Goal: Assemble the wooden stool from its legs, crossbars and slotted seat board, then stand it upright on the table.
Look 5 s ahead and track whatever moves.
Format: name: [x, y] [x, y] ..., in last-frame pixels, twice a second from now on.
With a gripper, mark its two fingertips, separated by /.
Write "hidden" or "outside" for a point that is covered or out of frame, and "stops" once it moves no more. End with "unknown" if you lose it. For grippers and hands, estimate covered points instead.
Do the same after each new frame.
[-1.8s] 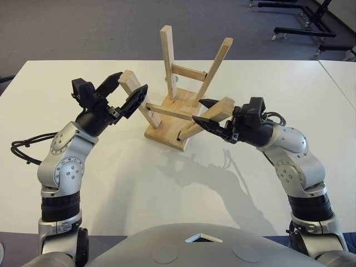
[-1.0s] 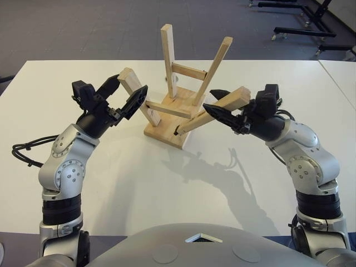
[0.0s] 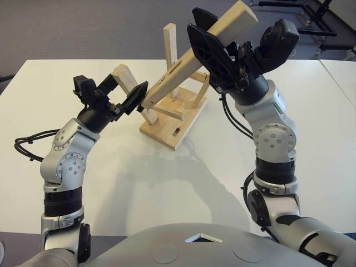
wooden stool frame with slotted seat: [172, 99] [172, 99] [172, 99] [172, 99] [177, 103] [171, 108] [172, 108] [172, 108] [172, 108] [170, 108] [169, 108]
wooden leg with black tenon: [199, 57] [240, 33] [259, 43] [249, 48] [249, 50] [246, 101] [228, 109] [210, 117] [198, 122] [195, 124] [193, 124]
left gripper: [118, 71]/[147, 81] [117, 71]/[146, 82] [115, 68]/[140, 75] [119, 74]/[135, 77] [122, 76]/[137, 78] [118, 86]/[132, 87] [118, 85]/[132, 86] [118, 85]/[133, 86] [118, 85]/[133, 86] [117, 86]/[131, 87] [115, 88]/[129, 89]
right gripper: [194, 9]/[188, 25] [258, 0]/[249, 0] [270, 0]/[265, 7] [259, 2]/[253, 14] [258, 4]/[250, 17] [243, 70]/[235, 85] [224, 81]/[216, 96] [206, 92]/[198, 106] [192, 99]/[183, 114] [188, 102]/[179, 116] [184, 104]/[176, 118]

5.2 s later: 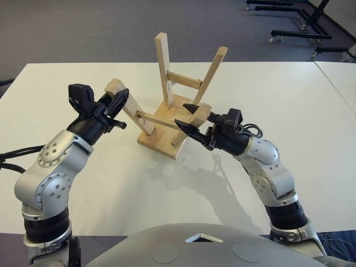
wooden stool frame with slotted seat: [168, 108] [163, 107] [160, 105] [159, 104] [159, 104] [161, 103] [162, 103] [162, 101] [161, 101] [161, 100] [167, 99]
wooden leg with black tenon: [192, 125] [183, 123] [180, 122] [178, 121] [177, 120] [177, 120] [178, 120] [177, 117] [176, 116] [176, 116] [189, 108]
left gripper: [114, 88]/[128, 89] [109, 86]/[123, 88] [106, 85]/[120, 86] [117, 100]/[134, 103] [122, 102]/[146, 108] [126, 104]/[153, 111] [128, 105]/[155, 112] [128, 103]/[155, 111] [127, 103]/[154, 110] [125, 100]/[152, 107] [132, 106]/[158, 115]
right gripper: [182, 105]/[175, 120] [174, 103]/[165, 117] [170, 102]/[161, 116] [167, 101]/[159, 115] [167, 100]/[158, 115] [167, 100]/[159, 115] [168, 100]/[159, 114] [166, 98]/[157, 112] [165, 97]/[156, 112] [164, 97]/[156, 112] [176, 93]/[162, 111]

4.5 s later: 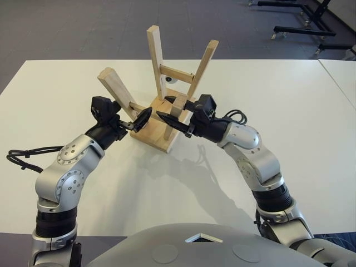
wooden stool frame with slotted seat: [161, 100] [167, 99] [172, 98] [188, 100] [191, 100] [192, 100] [192, 100] [192, 100] [192, 100] [194, 99] [196, 99]
wooden leg with black tenon: [176, 116] [189, 108] [202, 100] [224, 100] [230, 101] [231, 101] stops
left gripper: [125, 100]/[152, 107] [132, 106]/[158, 115] [140, 112]/[164, 123] [159, 107]/[178, 131] [116, 67]/[144, 86] [85, 20]/[127, 25] [97, 31]/[138, 33] [107, 33]/[145, 35] [127, 15]/[163, 15] [158, 56]/[188, 59] [167, 92]/[191, 100]
right gripper: [164, 97]/[156, 112] [176, 93]/[162, 111] [188, 88]/[167, 110] [216, 111]/[197, 129] [256, 92]/[251, 112] [313, 24]/[294, 29] [290, 17]/[269, 18] [266, 14]/[246, 15] [269, 5]/[247, 6] [258, 15]/[232, 25] [277, 15]/[250, 25]

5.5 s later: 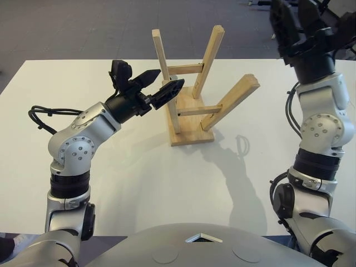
wooden stool frame with slotted seat: [195, 97] [195, 96] [181, 102] [174, 106] [171, 111] [169, 117] [166, 122] [166, 123] [166, 123] [167, 122] [168, 129]
wooden leg with black tenon: [230, 102] [228, 102] [207, 116] [180, 125] [184, 127] [195, 128] [206, 129] [209, 129] [210, 128] stops
left gripper: [161, 70]/[184, 80] [156, 69]/[180, 81] [145, 67]/[172, 79] [114, 61]/[142, 71] [104, 78]/[130, 93] [101, 101]/[123, 121] [97, 125]/[116, 150] [108, 133]/[126, 157] [122, 138]/[139, 158] [134, 142]/[147, 156] [142, 153]/[147, 161]
right gripper: [303, 0]/[275, 0] [293, 24]/[262, 26] [233, 64]/[209, 85] [264, 38]/[241, 65] [263, 53]/[242, 80] [247, 83]/[230, 110] [231, 112]/[219, 139] [218, 123]/[208, 147] [206, 129]/[198, 149] [197, 134]/[192, 149] [199, 145]/[195, 153]

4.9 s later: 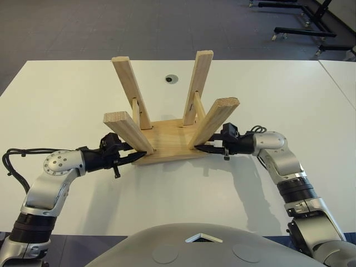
wooden stool frame with slotted seat: [169, 120] [164, 163] [163, 177] [163, 176] [163, 174] [162, 174] [160, 170] [159, 168] [159, 167] [161, 164] [162, 156]
wooden leg with black tenon: [214, 123] [205, 140] [200, 149] [199, 151] [199, 150] [199, 150] [194, 142] [192, 137] [192, 137] [193, 134] [195, 129]
left gripper: [141, 144]/[147, 152] [146, 187]/[147, 197] [146, 190]/[146, 198] [131, 173]/[134, 185] [95, 175]/[101, 191] [100, 202]/[101, 228] [108, 190]/[113, 214] [110, 186]/[115, 211] [116, 194]/[119, 221] [130, 195]/[136, 217] [129, 189]/[135, 203]
right gripper: [199, 138]/[194, 146] [202, 171]/[200, 181] [201, 183]/[200, 192] [207, 165]/[206, 166] [227, 147]/[227, 162] [224, 172]/[229, 201] [214, 168]/[219, 196] [208, 168]/[212, 196] [209, 178]/[214, 205] [212, 183]/[216, 208] [211, 176]/[213, 191]

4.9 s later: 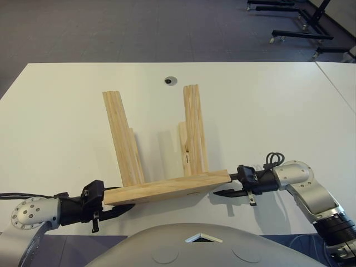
wooden stool frame with slotted seat: [162, 157] [160, 154] [157, 150] [157, 150] [157, 150] [157, 147] [160, 147] [164, 147] [173, 155] [191, 165] [199, 158]
wooden leg with black tenon: [196, 130] [192, 124] [188, 120] [187, 119] [187, 119] [187, 118] [191, 119] [195, 117] [208, 118] [225, 125] [226, 128]
left gripper: [130, 190]/[135, 204] [128, 186]/[136, 200] [127, 183]/[135, 196] [127, 182]/[135, 196] [128, 182]/[135, 196] [127, 179]/[133, 192] [129, 178]/[134, 191] [130, 178]/[135, 190] [127, 178]/[132, 188] [126, 174]/[132, 179] [124, 156]/[126, 156]
right gripper: [211, 179]/[213, 193] [213, 162]/[211, 184] [231, 134]/[231, 154] [239, 115]/[231, 130] [236, 112]/[223, 124] [215, 150]/[214, 169] [210, 157]/[208, 177] [206, 162]/[203, 178] [225, 167]/[225, 178] [255, 167]/[258, 171] [257, 153]/[261, 149]

